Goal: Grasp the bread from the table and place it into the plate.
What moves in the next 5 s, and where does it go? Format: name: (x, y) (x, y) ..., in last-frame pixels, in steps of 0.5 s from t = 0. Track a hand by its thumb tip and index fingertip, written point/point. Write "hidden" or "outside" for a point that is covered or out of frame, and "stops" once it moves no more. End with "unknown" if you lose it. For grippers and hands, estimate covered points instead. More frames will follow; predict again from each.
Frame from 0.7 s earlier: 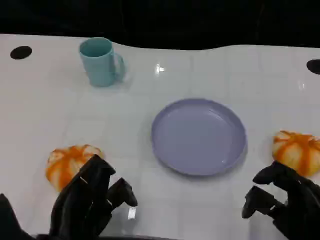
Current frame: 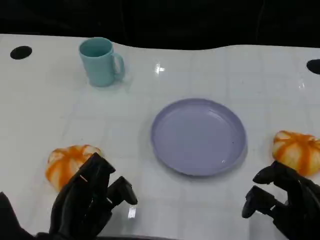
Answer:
orange-striped bread bun: (74, 169) (74, 169) (74, 169) (74, 169) (74, 169) (75, 168) (75, 167) (77, 166) (80, 153) (84, 139) (119, 129)
left robot hand: (135, 203)/(114, 170) (124, 200)/(115, 157) (113, 196)/(115, 144) (98, 197)/(110, 137) (84, 198)/(100, 138) (79, 191)/(95, 139) (78, 185)/(92, 145) (78, 179)/(95, 145) (87, 166)/(97, 135) (95, 154)/(98, 125) (128, 145)/(135, 115)

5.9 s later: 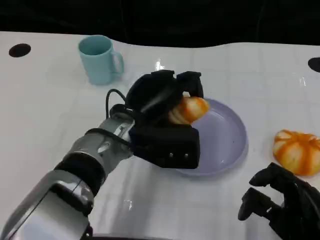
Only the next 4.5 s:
orange-striped bread bun: (183, 112) (194, 124) (195, 134) (194, 142) (193, 145) stops
left robot hand: (187, 130)/(201, 98) (198, 140)/(213, 112) (195, 149)/(216, 109) (192, 136)/(216, 95) (180, 129)/(203, 90) (162, 127)/(182, 91) (151, 164)/(154, 127) (142, 196)/(131, 160) (139, 212)/(120, 178) (138, 214)/(118, 180)

